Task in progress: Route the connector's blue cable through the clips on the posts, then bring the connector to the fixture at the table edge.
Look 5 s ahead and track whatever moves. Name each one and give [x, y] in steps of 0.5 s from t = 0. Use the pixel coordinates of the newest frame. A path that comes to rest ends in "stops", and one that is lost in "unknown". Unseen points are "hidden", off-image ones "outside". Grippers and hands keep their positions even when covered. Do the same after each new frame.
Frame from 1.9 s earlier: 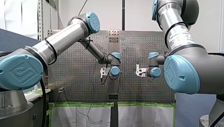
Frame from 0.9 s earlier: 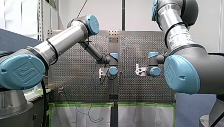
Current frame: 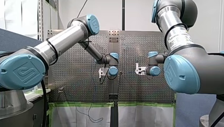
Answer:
robot's left gripper: [112, 73] [112, 73] [112, 74] [112, 72] [113, 75] [115, 73] [118, 74] [121, 74] [121, 72] [121, 72] [121, 71]

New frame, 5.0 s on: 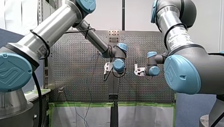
thin blue cable: [91, 89] [91, 89] [91, 88] [91, 88] [91, 88] [91, 88] [92, 88] [92, 88] [93, 87] [94, 84] [96, 81]
robot's left gripper: [121, 71] [121, 64] [120, 58] [119, 52] [117, 47] [116, 54] [111, 62] [106, 70] [100, 77] stops
robot's right gripper: [141, 72] [141, 72] [141, 72] [140, 72] [140, 72] [140, 72] [140, 73] [143, 69] [145, 64] [151, 56] [158, 47]

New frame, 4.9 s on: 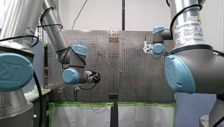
thin blue cable: [96, 81] [97, 80] [99, 79] stops
robot's right gripper: [156, 48] [163, 51] [169, 52] [169, 53] [168, 51] [167, 52] stops

